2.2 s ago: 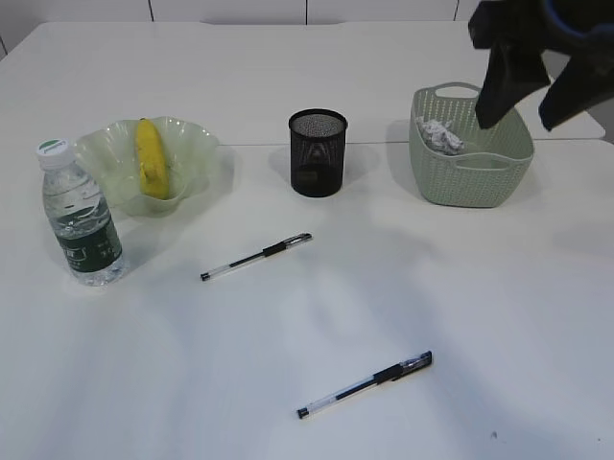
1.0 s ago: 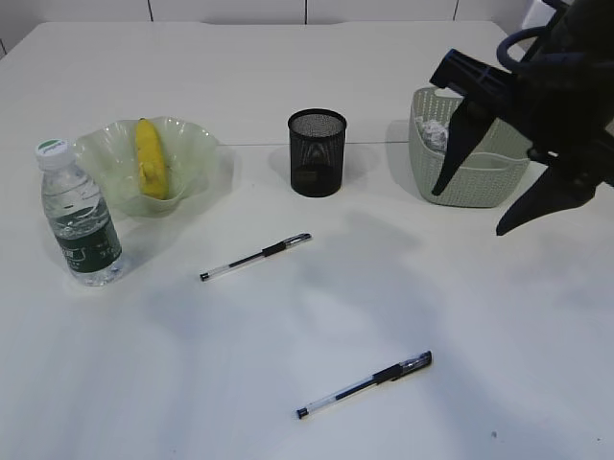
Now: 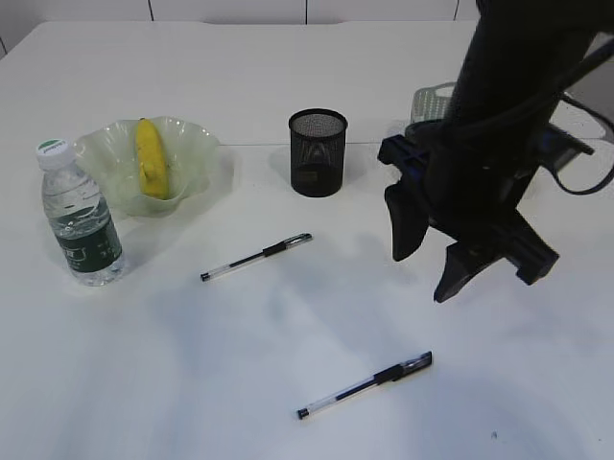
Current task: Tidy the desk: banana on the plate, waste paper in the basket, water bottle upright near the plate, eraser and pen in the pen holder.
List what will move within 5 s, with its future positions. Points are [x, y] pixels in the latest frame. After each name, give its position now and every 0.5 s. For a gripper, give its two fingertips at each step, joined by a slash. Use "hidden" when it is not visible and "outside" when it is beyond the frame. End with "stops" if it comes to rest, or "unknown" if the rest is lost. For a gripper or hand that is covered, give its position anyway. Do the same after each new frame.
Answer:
robot's right gripper: [406, 257]/[444, 291] [411, 270]/[443, 297] [418, 266]/[451, 293] [421, 253]/[453, 278] [401, 285]/[430, 310] [423, 304]/[454, 329] [401, 341]/[434, 364] [399, 337]/[430, 357] [401, 339]/[429, 356] [412, 345]/[441, 360] [414, 344]/[443, 359]

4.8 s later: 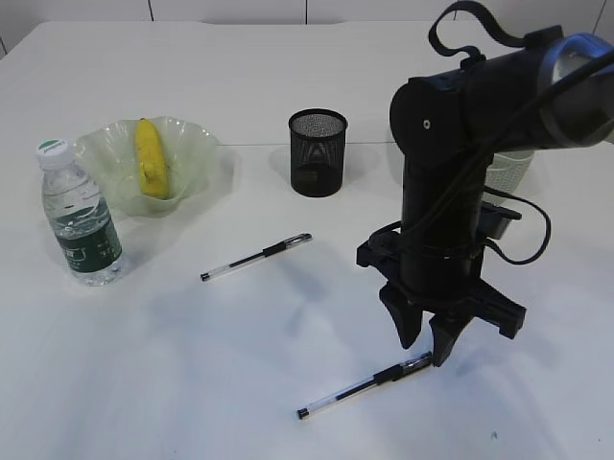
robot's right gripper: [413, 345]/[441, 360] [402, 309]/[429, 323] [393, 287]/[420, 301] [401, 322]/[429, 336] [401, 336]/[430, 348] [380, 323]/[407, 335] [393, 324]/[422, 334] [426, 334]/[457, 342] [427, 334]/[458, 341] [425, 333]/[454, 345] [412, 318]/[438, 332]

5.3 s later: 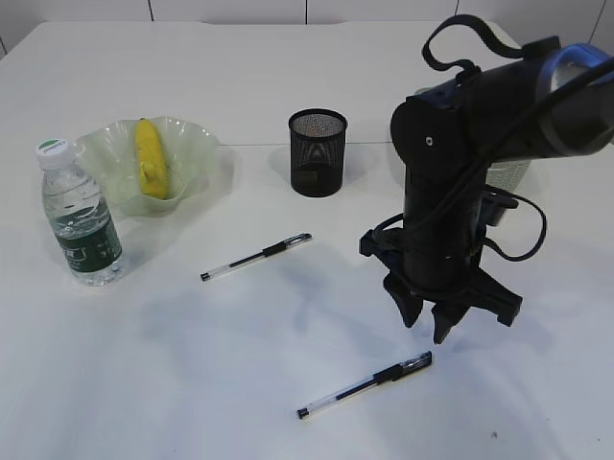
robot's right gripper: [415, 323]/[442, 336] [421, 342]/[449, 355] [386, 343]/[412, 358] [377, 351]/[402, 366] [398, 357]/[422, 370] [390, 360]/[414, 373] [383, 375]/[406, 388] [373, 365]/[396, 379] [372, 365]/[393, 380] [373, 368]/[393, 385] [380, 374]/[400, 391]

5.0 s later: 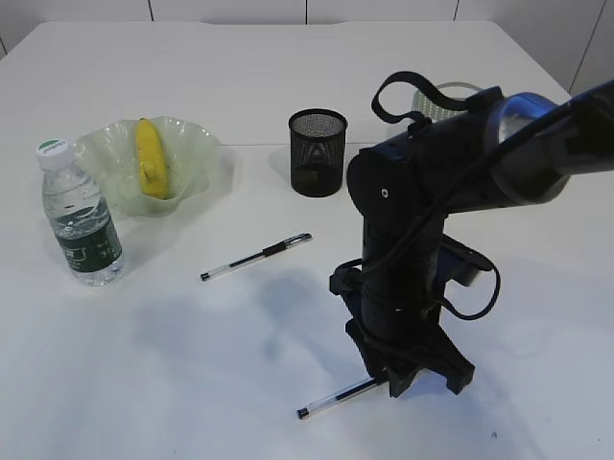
robot's right gripper: [380, 374]/[400, 391] [380, 367]/[399, 384] [384, 362]/[404, 379] [406, 362]/[428, 377] [416, 353]/[438, 367] [425, 337]/[448, 349] [429, 336]/[452, 347] [425, 341]/[448, 353] [398, 354]/[418, 368] [377, 366]/[396, 383] [371, 372]/[389, 389]

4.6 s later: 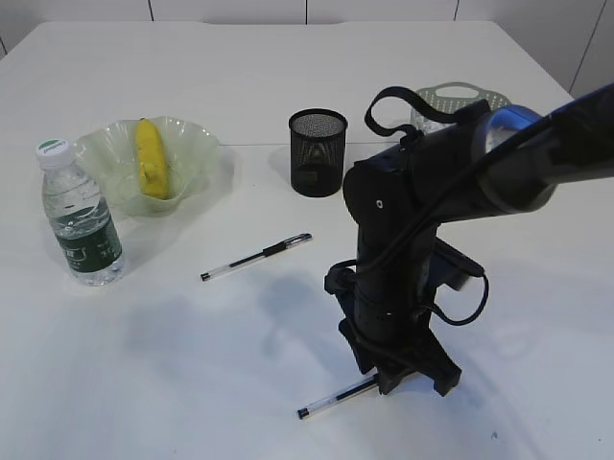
clear pen with black cap: [366, 385] [366, 386] [374, 391] [373, 390] [367, 388] [359, 383] [350, 379] [360, 344] [353, 283] [348, 216] [360, 129]
robot's right gripper: [372, 371]/[391, 388] [373, 371]/[392, 388] [389, 376]/[409, 392] [382, 365]/[402, 382] [367, 363]/[385, 380] [357, 364]/[374, 381] [363, 369]/[369, 375] [368, 331]/[374, 335] [356, 295]/[362, 299] [351, 207]/[357, 209] [360, 106]/[366, 107]

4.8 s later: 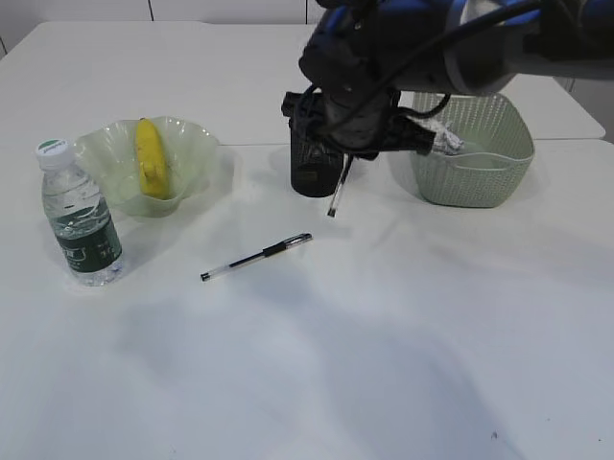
clear pen with black cap: [349, 161] [371, 95] hidden [376, 10] [354, 40] [338, 54] [333, 63] [331, 74] [332, 77] [334, 83] [335, 87]
robot's right gripper: [352, 145]/[358, 146] [370, 72]/[376, 72] [357, 3]/[364, 1] outside [350, 11]/[356, 12] [344, 20]/[349, 21] [333, 39]/[339, 40] [330, 60]/[336, 61] [330, 67]/[335, 68] [334, 70]/[339, 71] [334, 78]/[339, 78]

